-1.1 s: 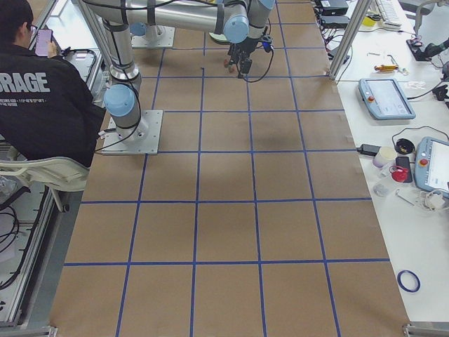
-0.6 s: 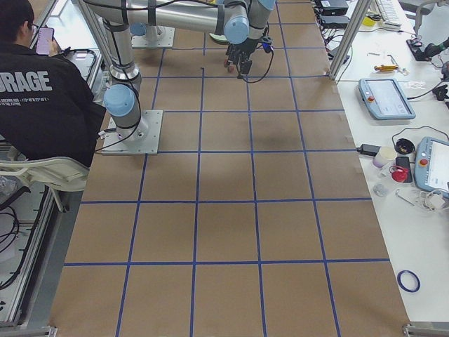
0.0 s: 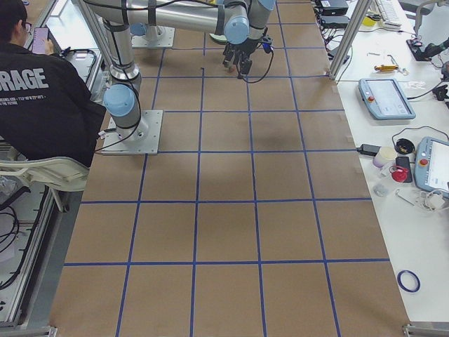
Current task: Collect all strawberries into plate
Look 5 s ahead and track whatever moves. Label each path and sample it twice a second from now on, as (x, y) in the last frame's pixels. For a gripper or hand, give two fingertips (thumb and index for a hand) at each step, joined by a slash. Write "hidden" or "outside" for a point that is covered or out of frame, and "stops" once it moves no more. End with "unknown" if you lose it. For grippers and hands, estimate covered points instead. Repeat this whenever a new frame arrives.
smartphone with lit screen: (40, 41) (36, 43) (33, 44) (34, 45) (36, 47) (38, 47) (43, 49) (47, 51) (49, 52) (51, 57) (54, 63)
human hand: (45, 41)/(50, 39) (41, 43)/(46, 42) (37, 45)/(42, 44) (37, 44)/(43, 45) (37, 45)/(43, 47) (40, 47)/(46, 47) (46, 49)/(51, 50) (51, 52)/(56, 52) (53, 54)/(58, 53) (55, 59)/(61, 57) (56, 66)/(64, 63)
robot's left gripper: (224, 55)/(224, 64) (224, 56)/(224, 65) (224, 58)/(224, 65) (226, 59)/(225, 63) (230, 43)/(229, 47) (227, 26)/(226, 30) (223, 26)/(221, 31) (230, 20)/(228, 30) (237, 30)/(238, 39) (236, 44)/(239, 52) (232, 56)/(236, 64)

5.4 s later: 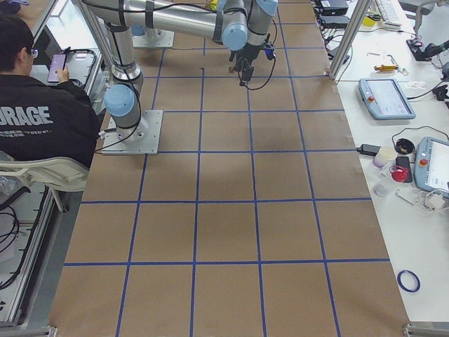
smartphone with lit screen: (57, 68) (56, 69) (55, 71) (54, 72) (49, 72) (45, 72) (41, 71) (39, 71) (42, 72) (44, 73) (46, 73)
human hand: (58, 71)/(66, 67) (57, 72)/(65, 68) (56, 73)/(65, 69) (53, 73)/(61, 69) (46, 67)/(47, 62) (41, 63)/(37, 57) (38, 62)/(35, 53) (38, 63)/(36, 54) (42, 69)/(44, 60) (47, 75)/(51, 67) (50, 79)/(56, 72)
robot's left gripper: (230, 62)/(234, 70) (229, 66)/(232, 72) (230, 66)/(231, 69) (234, 47)/(234, 51) (230, 27)/(230, 31) (225, 27)/(224, 30) (230, 21)/(228, 31) (244, 13)/(243, 23) (253, 5)/(254, 14) (249, 1)/(249, 10) outside/(243, 8)
robot's right gripper: (238, 72)/(241, 85) (238, 73)/(241, 86) (238, 73)/(241, 86) (238, 72)/(241, 86) (238, 72)/(241, 86) (238, 72)/(241, 86) (239, 72)/(242, 85) (240, 71)/(243, 84) (239, 61)/(240, 73) (237, 55)/(238, 68) (237, 54)/(238, 67)

